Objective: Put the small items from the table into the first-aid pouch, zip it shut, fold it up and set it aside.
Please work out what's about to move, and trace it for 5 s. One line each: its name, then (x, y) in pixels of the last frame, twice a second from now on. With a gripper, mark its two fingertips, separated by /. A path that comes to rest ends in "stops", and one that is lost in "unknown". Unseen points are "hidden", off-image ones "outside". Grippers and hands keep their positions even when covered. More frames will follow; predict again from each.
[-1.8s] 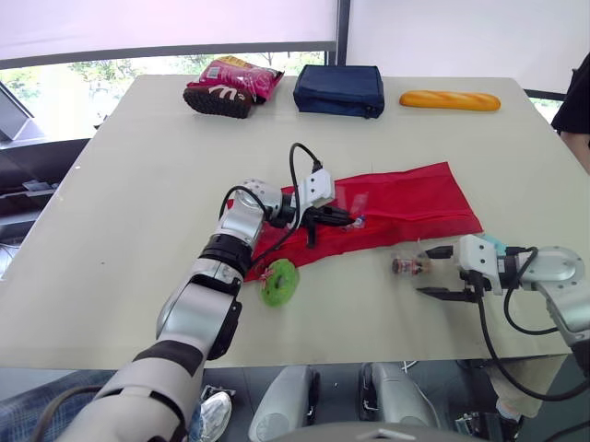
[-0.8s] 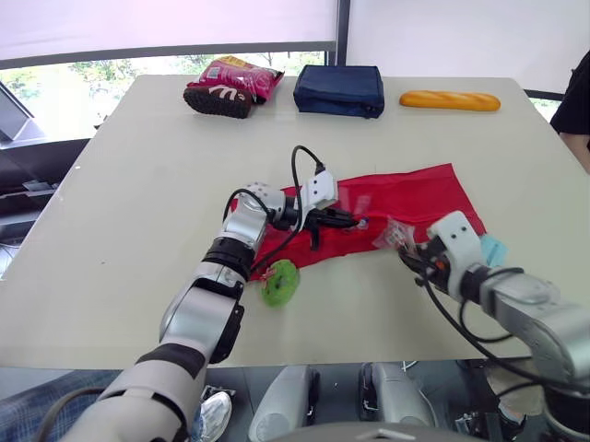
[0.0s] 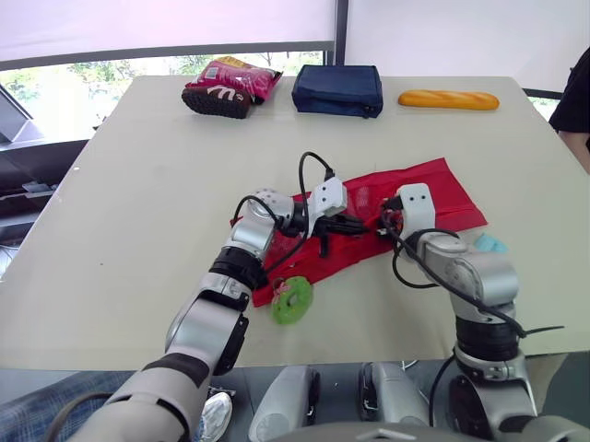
red first-aid pouch: (356, 225) (351, 226) (373, 211) (359, 215) (345, 219) (336, 221) (341, 224) (342, 224) (346, 223) (341, 223) (336, 222)
green plush ring zipper charm: (292, 299) (298, 305) (310, 304) (292, 300) (274, 295) (261, 291) (265, 288) (266, 288) hidden hidden hidden
left gripper: (370, 230)/(365, 224) (374, 227)/(370, 222) (361, 219)/(358, 213) (346, 223)/(343, 217) (332, 227)/(328, 221) (323, 227)/(321, 215) (336, 216)/(339, 179) (395, 227)/(395, 191) (411, 238)/(406, 202) (407, 235)/(402, 200) (402, 232)/(398, 198)
right gripper: (373, 227)/(379, 221) (369, 223)/(375, 216) (362, 222)/(369, 216) (391, 232)/(397, 227) (420, 242)/(425, 238) (462, 252)/(472, 244) (513, 294)/(551, 260) (512, 278)/(555, 243) (507, 277)/(552, 244) (504, 280)/(548, 246) (500, 282)/(544, 248)

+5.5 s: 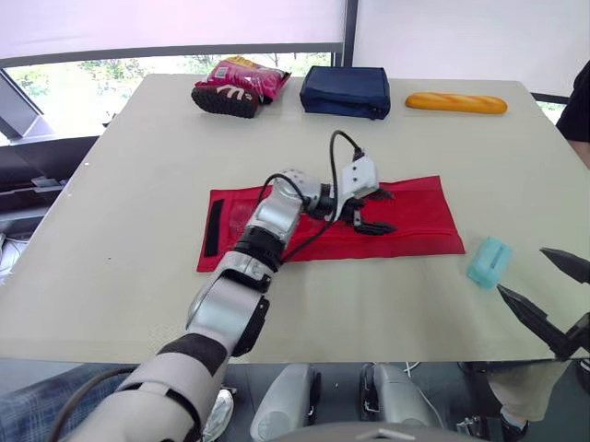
red first-aid pouch: (332, 222) (332, 222) (330, 221) (321, 219) (317, 217) (316, 216) (316, 218) (316, 219) (320, 221) (326, 224) (331, 226)
light blue packet: (490, 262) (490, 262) (490, 262) (489, 262) (489, 262) (491, 258) (469, 248) (431, 234) (415, 224) (415, 216) (414, 210)
green plush ring zipper charm: hidden (242, 279) (241, 279) (235, 280) (231, 280) (228, 282) stops
left gripper: (397, 229)/(395, 196) (410, 238)/(405, 203) (411, 229)/(408, 211) (401, 214)/(398, 208) (399, 207)/(394, 201) (400, 203)/(395, 198) (402, 206)/(397, 200) (405, 211)/(400, 204) (408, 215)/(404, 209) (413, 220)/(409, 214) (417, 224)/(413, 218)
right gripper: (497, 285)/(539, 250) (496, 288)/(539, 254) (494, 290)/(537, 255) (491, 284)/(537, 257) (471, 270)/(521, 257) (470, 261)/(505, 258) (458, 254)/(481, 249) (426, 244)/(446, 234) (419, 242)/(443, 229) (428, 246)/(462, 232) (437, 246)/(473, 234)

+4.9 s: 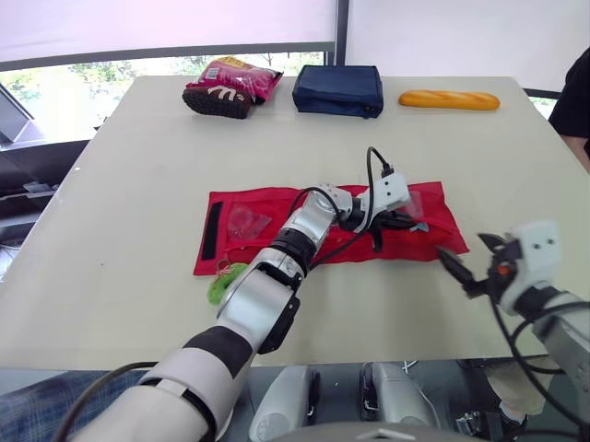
red first-aid pouch: (331, 226) (330, 226) (328, 226) (373, 238) (463, 250) (468, 252) (473, 253) (475, 253) stops
small brown item in clear wrapper: hidden hidden hidden (377, 220) (480, 239) (488, 239) (496, 239) stops
light blue packet: (414, 210) (415, 210) (415, 210) (447, 223) (549, 232) (555, 233) (560, 234) (563, 236) (564, 237) (565, 240) (565, 243)
green plush ring zipper charm: (228, 284) (228, 284) (228, 285) (246, 292) (330, 298) (339, 299) (348, 300) (350, 300) (351, 300) (353, 293) (354, 285)
left gripper: (417, 224)/(413, 218) (419, 225)/(415, 219) (422, 230)/(417, 215) (369, 230)/(362, 193) (304, 244)/(307, 200) (300, 261)/(305, 215) (296, 278)/(303, 231) (324, 264)/(317, 228) (368, 255)/(347, 241) (367, 250)/(352, 239) (367, 245)/(357, 236)
right gripper: (436, 249)/(478, 234) (439, 237)/(456, 234) (445, 236)/(452, 235) (489, 258)/(495, 257) outside outside (439, 288)/(463, 253) (395, 303)/(415, 262) (407, 293)/(433, 254) (393, 294)/(419, 257) (379, 295)/(404, 259)

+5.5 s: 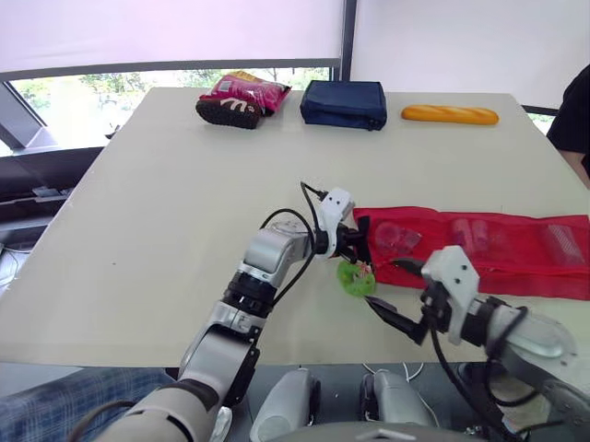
red first-aid pouch: (481, 251) (480, 250) (472, 245) (450, 234) (418, 231) (395, 227) (378, 223) (368, 223) stops
small brown item in clear wrapper: (499, 241) (497, 238) (485, 235) (460, 225) (426, 221) (401, 217) (388, 215) (382, 214) stops
light blue packet: (566, 246) (565, 243) (554, 240) (528, 233) (495, 229) (469, 223) (454, 216) (447, 215) stops
green plush ring zipper charm: (356, 277) (357, 267) (381, 253) (443, 253) (523, 272) (545, 265) (527, 246) (517, 240) stops
left gripper: (366, 239)/(362, 234) (363, 235)/(360, 230) (352, 228)/(349, 223) (330, 218)/(328, 213) (298, 214)/(295, 209) (275, 212)/(272, 206) (262, 215)/(258, 209) (258, 221)/(250, 208) (258, 227)/(244, 202) (288, 232)/(287, 190) (310, 241)/(318, 192)
right gripper: (364, 296)/(389, 262) (359, 282)/(378, 266) (385, 263)/(393, 259) (450, 262)/(457, 259) (533, 278)/(540, 275) (564, 271)/(569, 268) (508, 265)/(529, 269) (476, 261)/(499, 264) (481, 251)/(491, 248) (480, 251)/(488, 247) (486, 250)/(494, 247)

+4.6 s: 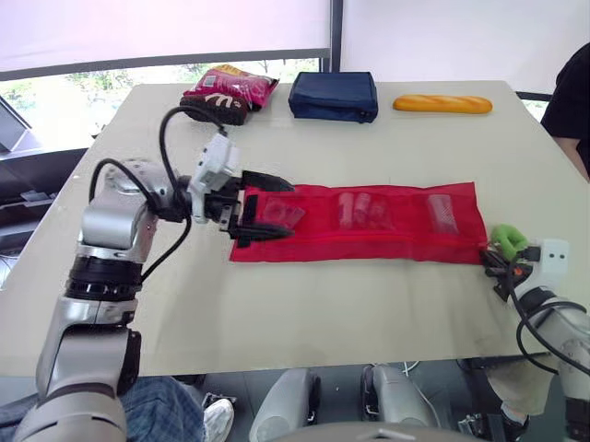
red first-aid pouch: (360, 223) (365, 223) (401, 200) (343, 215) (345, 216) (345, 216) (357, 223) (378, 219) stops
small brown item in clear wrapper: (377, 213) (383, 214) (397, 199) hidden hidden hidden hidden hidden hidden hidden hidden
light blue packet: (442, 215) (448, 215) (451, 172) hidden hidden hidden hidden hidden hidden hidden hidden
green plush ring zipper charm: (509, 242) (514, 243) (544, 163) (375, 190) (365, 206) (361, 218) (369, 231) (388, 228) (381, 229) (377, 254) (375, 269)
left gripper: (294, 233)/(295, 188) (314, 243)/(324, 192) (315, 215)/(318, 166) (306, 210)/(309, 160) (305, 212)/(306, 164) (307, 212)/(307, 163) (311, 214)/(312, 165) (314, 213)/(316, 164) (311, 215)/(313, 167) (308, 215)/(309, 166) (300, 212)/(293, 172)
right gripper: (479, 250)/(488, 247) (488, 250)/(495, 247) (516, 175)/(524, 171) (376, 221)/(383, 216) (408, 202)/(433, 191) (416, 220)/(427, 215) (434, 243)/(441, 240) (454, 234)/(464, 229) (445, 206)/(462, 193) (418, 222)/(427, 215) (422, 236)/(432, 224)

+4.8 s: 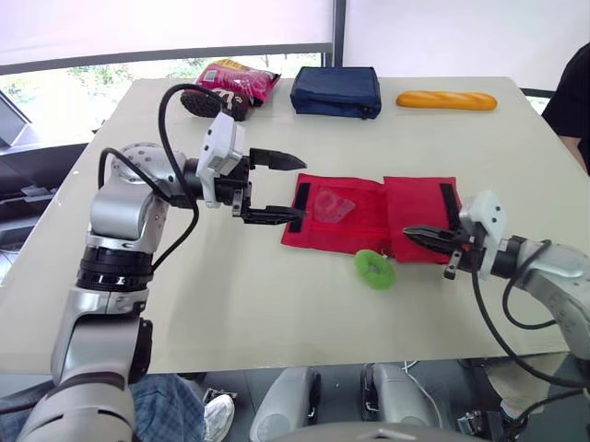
red first-aid pouch: (376, 217) (380, 218) (388, 219) (395, 221) (389, 218) (377, 214) (364, 209) (365, 204) (374, 198) (378, 202) (380, 213)
green plush ring zipper charm: (374, 269) (376, 269) (382, 270) (387, 272) (385, 274) (380, 276) (375, 277) (371, 278) stops
left gripper: (306, 215)/(307, 166) (291, 209)/(273, 180) (308, 217)/(284, 200) (315, 217)/(303, 209) (316, 207)/(312, 202) (319, 190)/(316, 185) (323, 173)/(320, 167) (349, 164)/(347, 159) (390, 162)/(388, 157) (410, 177)/(408, 171) (416, 203)/(415, 197)
right gripper: (402, 231)/(407, 227) (451, 242)/(470, 218) (453, 242)/(483, 197) (447, 243)/(477, 195) (441, 240)/(466, 201) (435, 230)/(450, 205) (428, 219)/(434, 208) (413, 218)/(415, 213) (391, 223)/(395, 219) (389, 228)/(394, 223) (401, 232)/(406, 228)

